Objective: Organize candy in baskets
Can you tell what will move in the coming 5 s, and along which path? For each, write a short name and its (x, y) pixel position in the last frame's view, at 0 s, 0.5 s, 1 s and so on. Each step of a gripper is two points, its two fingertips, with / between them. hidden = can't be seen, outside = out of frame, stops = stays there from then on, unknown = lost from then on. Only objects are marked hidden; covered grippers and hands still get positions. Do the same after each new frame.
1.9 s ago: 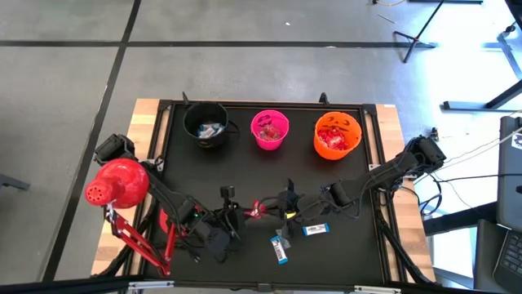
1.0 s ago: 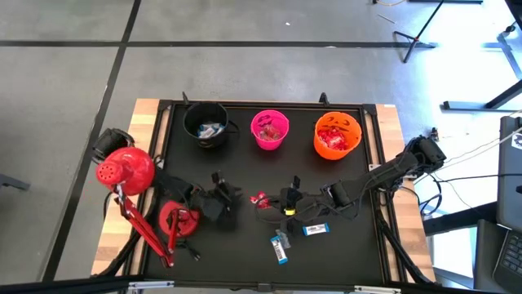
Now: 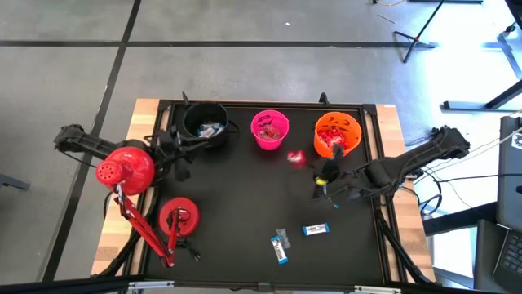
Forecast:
red wrapped candy: (297, 158) (307, 151) (317, 143) (327, 136) (327, 136) (327, 136) hidden hidden (331, 137) stops
red desk lamp: (144, 201) (144, 201) (144, 201) (144, 201) (144, 215) (144, 224) stops
blue and white candy bar: (316, 229) (316, 229) (316, 229) (316, 229) (316, 230) (316, 230) (316, 230) (316, 230) (316, 230) (315, 228) (308, 221)
left gripper: (207, 139)/(208, 144) (198, 159)/(200, 163) (189, 179)/(193, 182) (181, 199)/(186, 201) (180, 217)/(185, 217) (187, 218)/(193, 215) (206, 199)/(212, 197) (225, 187)/(227, 193) (240, 177)/(240, 189) stops
right gripper: (300, 163)/(303, 161) (309, 155)/(311, 152) (317, 146)/(319, 143) (325, 138)/(326, 135) (324, 140)/(326, 133) (321, 144)/(323, 134) (318, 164)/(319, 153) (318, 203)/(318, 192) (319, 233)/(317, 223) (317, 231)/(317, 225) (311, 224)/(311, 221)

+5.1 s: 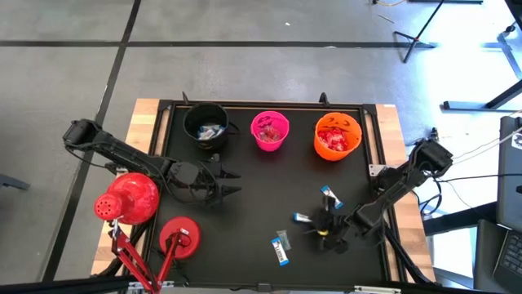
blue and white candy bar: (305, 219) (275, 203) (264, 198) (259, 201) (250, 203) (247, 203) (238, 176) (211, 130) stops
left gripper: (241, 176)/(242, 189) (242, 181)/(242, 195) (248, 181)/(248, 196) (255, 191)/(253, 205) (257, 197)/(254, 208) (251, 201)/(250, 205) (237, 176)/(238, 180) (208, 132)/(211, 135) (206, 127)/(208, 131) (209, 120)/(206, 135) (220, 150)/(218, 161)
right gripper: (308, 222)/(309, 219) (277, 206)/(277, 203) (266, 201)/(267, 198) (262, 204)/(262, 201) (253, 205)/(254, 202) (252, 206)/(252, 201) (258, 200)/(259, 190) (260, 198)/(262, 188) (263, 204)/(266, 192) (277, 203)/(281, 190) (318, 205)/(324, 194)

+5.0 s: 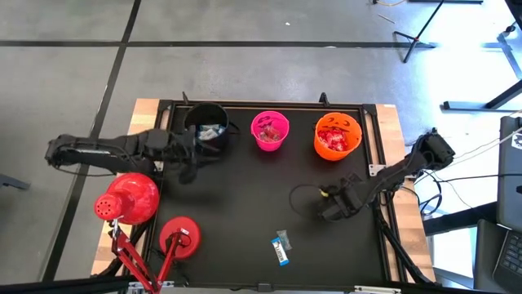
blue and white candy bar: hidden (329, 198) (328, 200) (327, 201) (322, 201) (307, 205) (304, 205) (303, 206) (298, 208) (291, 210) (281, 209)
left gripper: (220, 150)/(218, 161) (225, 165)/(224, 174) (229, 173)/(229, 182) (234, 180)/(234, 189) (243, 187)/(243, 195) (249, 193)/(249, 201) stops
right gripper: (318, 205)/(324, 194) (323, 204)/(328, 196) (326, 203)/(329, 199) (326, 203)/(328, 199) (322, 203)/(324, 199) (309, 208)/(310, 204) (307, 208)/(308, 204) (305, 209)/(307, 205) (300, 211)/(302, 207) (293, 214)/(294, 210) (283, 212)/(284, 208)

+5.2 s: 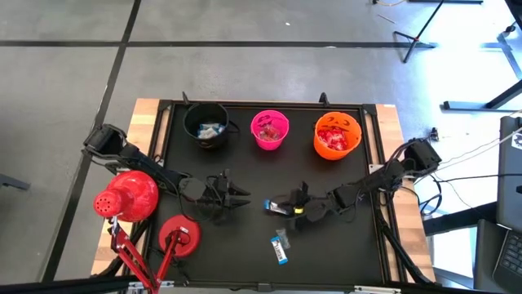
blue and white candy bar: (277, 207) (267, 206) (264, 210) (261, 211) (258, 209) (256, 205) (241, 186) (217, 146) (203, 124) (209, 127) (209, 127)
left gripper: (251, 194)/(251, 202) (250, 198)/(249, 207) (252, 204)/(249, 212) (252, 206)/(249, 213) (252, 206)/(249, 212) (251, 203)/(250, 206) (239, 183)/(239, 186) (213, 144)/(214, 147) (195, 117)/(197, 124) (203, 129)/(205, 138) (219, 165)/(217, 174)
right gripper: (278, 210)/(280, 206) (268, 206)/(269, 203) (265, 209)/(266, 205) (262, 209)/(263, 205) (260, 208)/(260, 203) (262, 206)/(261, 198) (267, 195)/(268, 188) (269, 194)/(270, 186) (269, 193)/(270, 186) (272, 200)/(273, 192) (280, 218)/(281, 210)

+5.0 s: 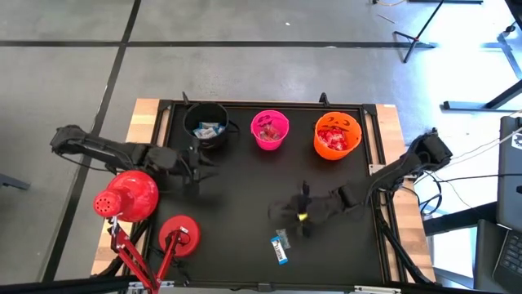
clear wrapped candy: (283, 238) (283, 238) (282, 238) (278, 205) (274, 172) (268, 135) stops
left gripper: (219, 165)/(217, 174) (230, 176)/(229, 185) (241, 188)/(241, 197) stops
right gripper: (280, 218)/(281, 210) (281, 231)/(281, 224) (283, 244)/(281, 238) (279, 211)/(279, 206) (275, 177)/(277, 174) (269, 138)/(273, 134) (269, 151)/(272, 142) (272, 184)/(274, 169) (282, 236)/(279, 222) (282, 255)/(278, 243) (281, 247)/(279, 243)

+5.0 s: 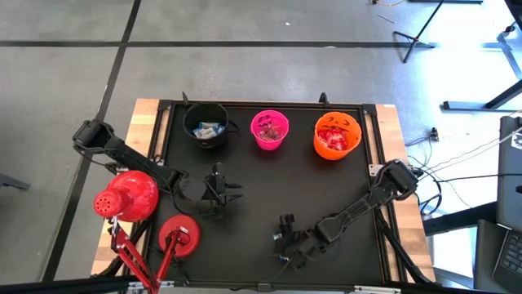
blue and white candy bar: (280, 244) (287, 217) (287, 215) (288, 214) (288, 212) (283, 211) (283, 191) (277, 187) (267, 193) (258, 198) (257, 198)
left gripper: (243, 186)/(243, 195) (243, 186)/(243, 195) (243, 186)/(243, 195) (243, 186)/(243, 195) (243, 186)/(243, 195) (244, 187)/(244, 196) (247, 189)/(247, 198) (250, 191)/(250, 200) (254, 192)/(253, 202) (258, 194)/(257, 203) (262, 194)/(261, 203)
right gripper: (281, 247)/(279, 243) (286, 222)/(289, 220) (285, 221)/(289, 220) (285, 220)/(289, 219) (286, 218)/(290, 217) (282, 216)/(286, 214) (282, 196)/(286, 195) (277, 191)/(280, 189) (268, 195)/(270, 192) (259, 198)/(260, 195) (259, 198)/(260, 195)

